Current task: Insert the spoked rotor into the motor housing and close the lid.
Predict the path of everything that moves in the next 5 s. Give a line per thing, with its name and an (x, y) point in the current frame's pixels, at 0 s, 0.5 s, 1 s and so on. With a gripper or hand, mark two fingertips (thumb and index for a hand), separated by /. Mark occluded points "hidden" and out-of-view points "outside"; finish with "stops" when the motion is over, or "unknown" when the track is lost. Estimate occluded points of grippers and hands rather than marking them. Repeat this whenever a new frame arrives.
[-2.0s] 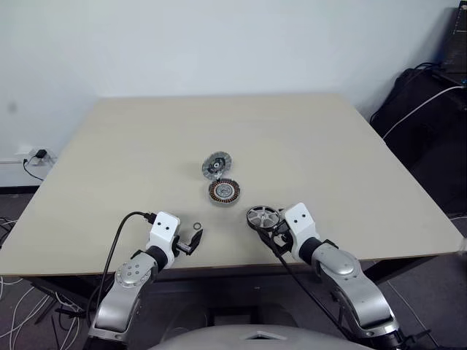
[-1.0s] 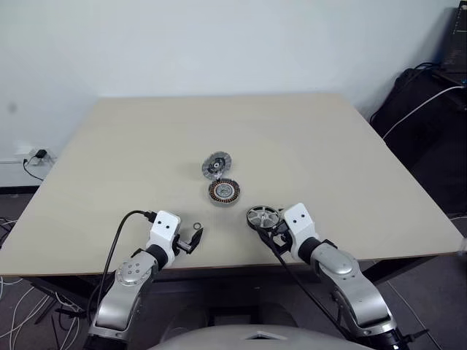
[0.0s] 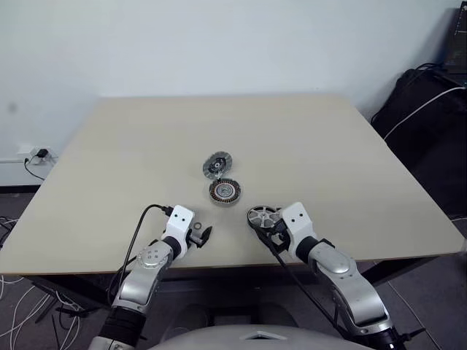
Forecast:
small metal ring: (197, 226) hidden hidden hidden hidden (225, 192) (225, 192) hidden hidden hidden hidden
left gripper: (188, 224)/(212, 226) (191, 228)/(199, 229) (214, 198)/(218, 199) (225, 187)/(229, 189) (227, 190)/(233, 192) (217, 181)/(220, 184) (201, 217)/(205, 219) (198, 221)/(201, 222) (199, 220)/(202, 222) (200, 218)/(204, 219) (201, 216)/(205, 217)
right gripper: (250, 223)/(278, 209) (252, 226)/(278, 210) (250, 223)/(276, 208) (250, 222)/(276, 207) (250, 222)/(277, 206) (251, 212)/(268, 204) (239, 195)/(244, 191) (217, 192)/(220, 188) stops

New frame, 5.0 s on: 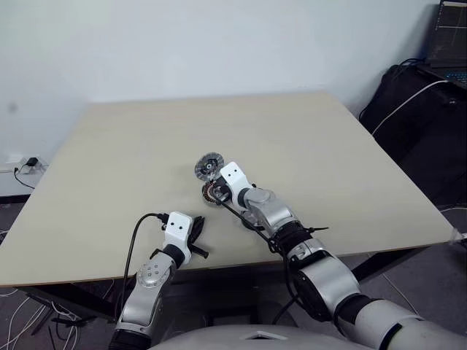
right gripper: (215, 189)/(218, 186) (212, 191)/(215, 188) (211, 184)/(215, 181) (211, 187)/(215, 184) (212, 186)/(216, 183) (214, 186)/(217, 183) (218, 182)/(221, 180) (255, 187)/(257, 184) (276, 206)/(275, 200) (280, 229)/(270, 211) (273, 227)/(267, 209)

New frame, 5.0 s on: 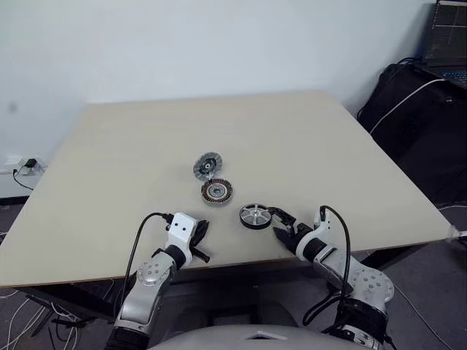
spoked rotor: (256, 217) (257, 217) (242, 203) (226, 189) (217, 185) (217, 187) stops
right gripper: (273, 227)/(267, 209) (262, 221)/(258, 210) (246, 208)/(243, 198) (231, 195)/(227, 186) (221, 191)/(217, 182) (220, 193)/(217, 185) (220, 190)/(217, 182) (225, 190)/(223, 181) (233, 190)/(232, 183) (214, 192)/(217, 188) (210, 195)/(215, 190)

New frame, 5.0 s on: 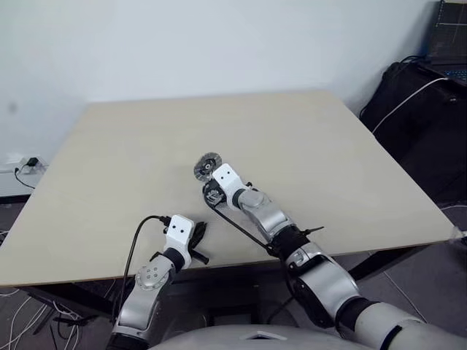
spoked rotor: (218, 190) (218, 190) (219, 190) (220, 189) (220, 188) (229, 198) (238, 210) (233, 213) (231, 209) stops
motor housing with copper coils: (218, 192) (218, 192) (219, 192) (220, 191) (220, 190) (229, 200) (238, 212) (233, 216) (231, 211) stops
round gray motor lid: (208, 166) (208, 166) (209, 166) (215, 164) (217, 166) (228, 173) (240, 184) (246, 189) (249, 186) (246, 191) (244, 190)
right gripper: (210, 195)/(215, 190) (215, 198)/(217, 187) (219, 201)/(220, 185) (219, 202)/(221, 181) (218, 203)/(222, 177) (232, 211)/(234, 188) (240, 222)/(244, 201) (225, 221)/(237, 204) (217, 209)/(230, 196) (218, 211)/(232, 198) (223, 212)/(234, 200)

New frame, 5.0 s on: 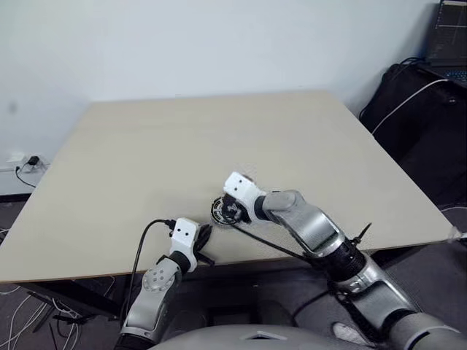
spoked rotor: (227, 209) (231, 209) (233, 209) (233, 209) (232, 208) (239, 206) (239, 214) (236, 214) (234, 214) stops
motor housing with copper coils: (227, 211) (231, 211) (233, 211) (233, 211) (232, 210) (238, 209) (239, 216) (235, 216) stops
round gray motor lid: (244, 190) (251, 191) (254, 192) (254, 192) (252, 190) (265, 193) (268, 201) hidden hidden hidden hidden
right gripper: (223, 212)/(234, 200) (233, 234)/(236, 215) (233, 235)/(236, 217) (234, 229)/(237, 210) (231, 222)/(235, 202) (234, 220)/(244, 200) (233, 225)/(244, 204) (217, 202)/(229, 185) (202, 174)/(215, 162) (192, 171)/(205, 159) (192, 172)/(204, 160)

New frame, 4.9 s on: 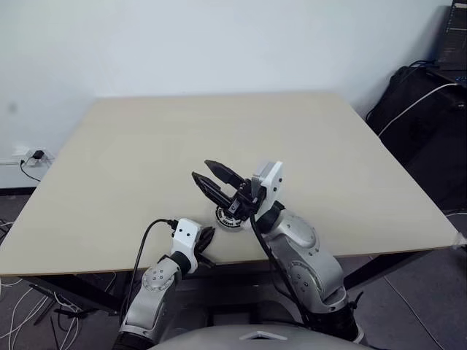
right gripper: (192, 172)/(204, 160) (191, 171)/(204, 159) (193, 171)/(206, 159) (198, 169)/(211, 158) (202, 168)/(215, 158) (218, 186)/(231, 177) (225, 212)/(240, 200) (224, 213)/(240, 200) (223, 215)/(240, 200) stops
human hand: outside (286, 218)/(269, 198) (254, 212)/(242, 195) (247, 212)/(236, 197) (310, 248)/(298, 231) (454, 310)/(444, 302) outside outside outside outside outside

